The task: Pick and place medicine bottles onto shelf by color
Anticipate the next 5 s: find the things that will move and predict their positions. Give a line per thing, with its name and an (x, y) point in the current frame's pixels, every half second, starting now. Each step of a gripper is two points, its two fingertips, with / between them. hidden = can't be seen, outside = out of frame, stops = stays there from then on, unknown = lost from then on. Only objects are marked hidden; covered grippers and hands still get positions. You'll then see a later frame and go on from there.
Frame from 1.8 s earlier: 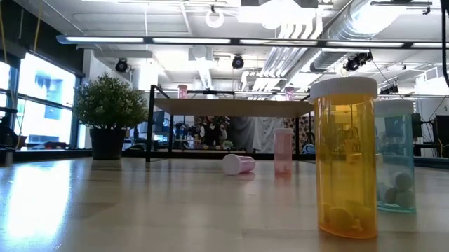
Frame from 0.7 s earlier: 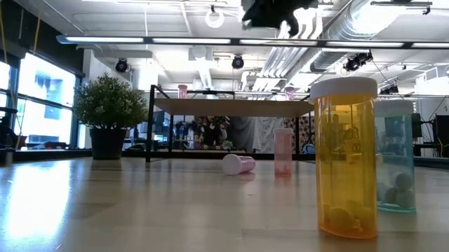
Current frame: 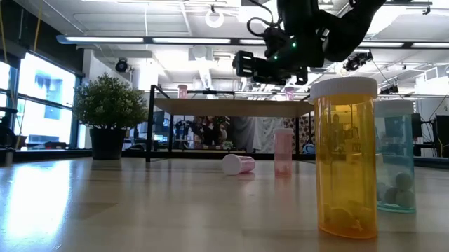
teal pill bottle: (255, 81) (257, 84) (261, 91) stops
robot's right gripper: (252, 80)/(258, 81) (255, 83)/(261, 84) (258, 93)/(264, 95) (259, 99)/(265, 100) (258, 103)/(263, 104) (257, 103)/(262, 104) (256, 104)/(262, 105) (254, 106)/(263, 107) (252, 104)/(263, 106) (256, 100)/(266, 103) (254, 90)/(264, 93)

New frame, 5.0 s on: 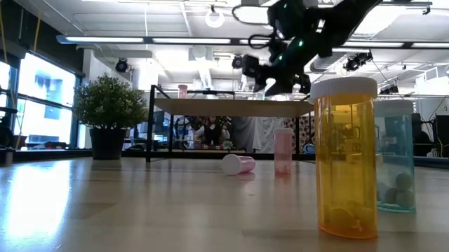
salmon-pink pill bottle: (283, 152) (283, 152) (283, 152) (283, 152) (283, 152) (283, 152) (283, 152) (283, 152) (283, 152) (283, 152) (255, 109)
robot's right gripper: (254, 90)/(264, 93) (263, 24)/(271, 33) outside outside/(315, 11) (335, 20)/(336, 39) (326, 32)/(319, 54) (302, 80)/(297, 95) (290, 117)/(286, 127) (279, 134)/(276, 141) (279, 138)/(278, 141) (254, 99)/(254, 104)

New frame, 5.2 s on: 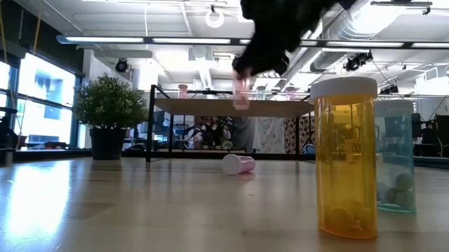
salmon-pink pill bottle: (241, 87) (213, 32) (213, 20) (199, 37) (185, 68) (180, 85) (180, 88) (179, 87) (177, 88) (185, 91) (193, 94)
robot's left gripper: outside outside (153, 18)/(156, 3) (153, 22)/(157, 8) stops
robot's right gripper: (236, 69)/(238, 76) (209, 19)/(212, 25) (212, 9)/(214, 14) (196, 30)/(198, 33) (181, 65)/(183, 67) (175, 75)/(177, 76) (177, 79)/(179, 81) (176, 78)/(178, 80) (173, 80)/(175, 82) (174, 82)/(177, 84) (175, 85)/(179, 86)

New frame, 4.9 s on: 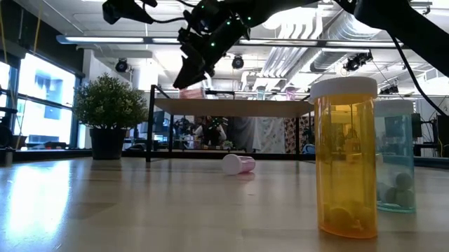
salmon-pink pill bottle: (192, 94) (197, 94) (197, 94) (197, 94) (197, 94) (197, 94) (197, 94) (198, 91) (202, 77) (202, 54) (197, 36)
robot's left gripper: (153, 22)/(156, 7) (153, 22)/(156, 7) (162, 36)/(164, 28) (180, 61)/(179, 56) (194, 77)/(195, 74) (199, 87)/(199, 85) (200, 97)/(201, 96) (200, 97)/(201, 96) (201, 91)/(202, 90) (207, 54)/(209, 51) (199, 39)/(203, 34)
robot's right gripper: (175, 85)/(179, 87) (181, 79)/(186, 82) (193, 39)/(200, 45) (222, 17)/(229, 22) (233, 25)/(240, 28) (240, 32)/(247, 35) stops

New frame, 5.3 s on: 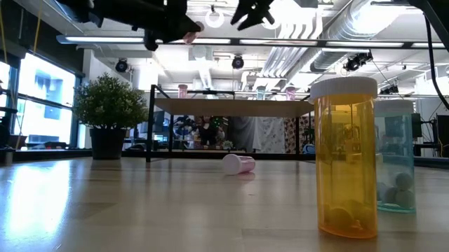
salmon-pink pill bottle: (194, 32) (193, 25) (193, 18) (193, 13) (194, 13) (194, 13) (195, 15) (196, 17) (196, 17) (191, 40) (183, 69)
robot's left gripper: (196, 34)/(200, 30) (194, 21)/(198, 17) (194, 17)/(198, 13) (195, 13)/(199, 9) (196, 12)/(200, 8) (196, 13)/(200, 8) (196, 13)/(200, 9) (190, 22)/(201, 14) (177, 23)/(187, 13) (160, 22)/(167, 6) (152, 27)/(158, 11)
robot's right gripper: (230, 23)/(236, 29) outside/(220, 5) outside outside/(203, 11) outside/(198, 17) (191, 6)/(194, 14) (191, 6)/(194, 14) (192, 7)/(195, 14) (196, 13)/(199, 19) (186, 33)/(189, 37) (180, 65)/(182, 66)

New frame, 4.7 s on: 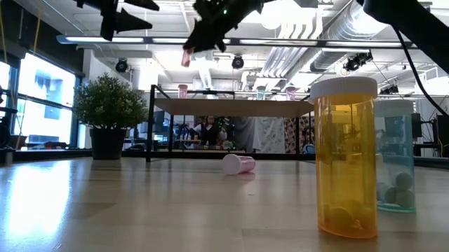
salmon-pink pill bottle: (187, 55) (180, 78) (179, 82) (179, 87) (180, 89) stops
robot's left gripper: (153, 26)/(160, 10) (152, 27)/(158, 11) (152, 27)/(158, 11) (152, 27)/(158, 11) (152, 27)/(158, 11) (152, 27)/(158, 11) (152, 27)/(158, 11) (152, 27)/(158, 11) (152, 27)/(158, 11) (153, 29)/(153, 9) (139, 8)/outside
robot's right gripper: (184, 49)/(187, 52) (176, 71)/(178, 72) (173, 83)/(175, 83) (175, 85)/(177, 85) (175, 85)/(177, 85) (174, 85)/(178, 84) (174, 84)/(179, 84) (174, 80)/(179, 80) (182, 52)/(187, 55) outside/(208, 4) outside

